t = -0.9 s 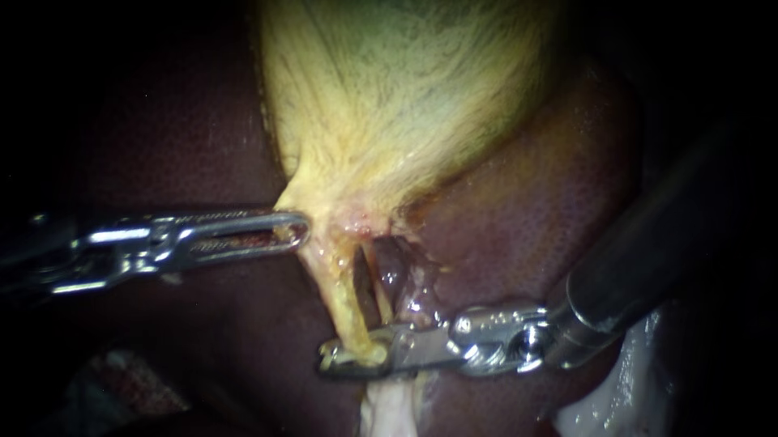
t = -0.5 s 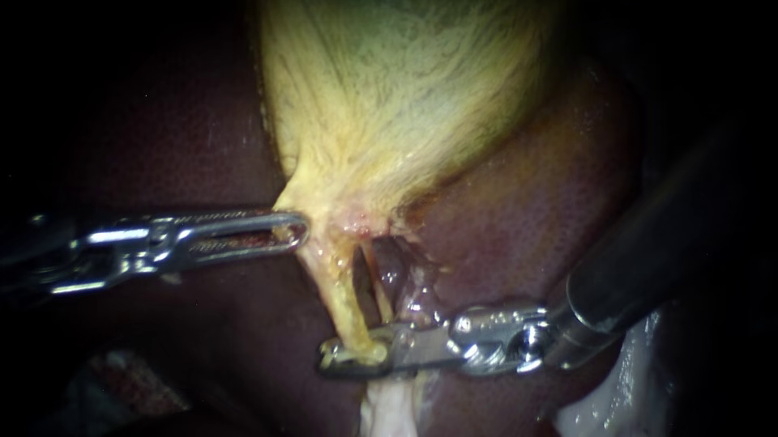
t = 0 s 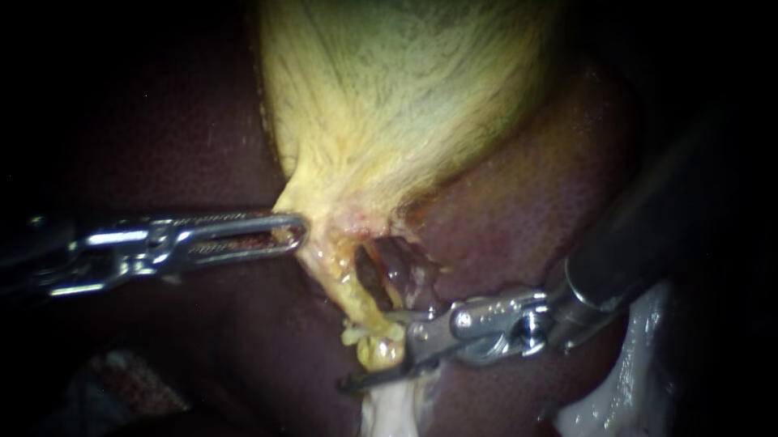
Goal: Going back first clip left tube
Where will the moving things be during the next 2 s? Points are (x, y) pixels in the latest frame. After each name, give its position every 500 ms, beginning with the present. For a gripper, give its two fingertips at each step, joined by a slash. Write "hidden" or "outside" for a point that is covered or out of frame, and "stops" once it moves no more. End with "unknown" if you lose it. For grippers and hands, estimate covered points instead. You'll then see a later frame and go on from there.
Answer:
left gripper: (305, 223)/(303, 238) (303, 223)/(301, 237) (302, 222)/(299, 237) (305, 220)/(303, 235) (339, 218)/(336, 233)
right gripper: (346, 323)/(339, 386) (395, 292)/(388, 361) (443, 261)/(438, 335) (466, 242)/(462, 322) (469, 241)/(467, 322)

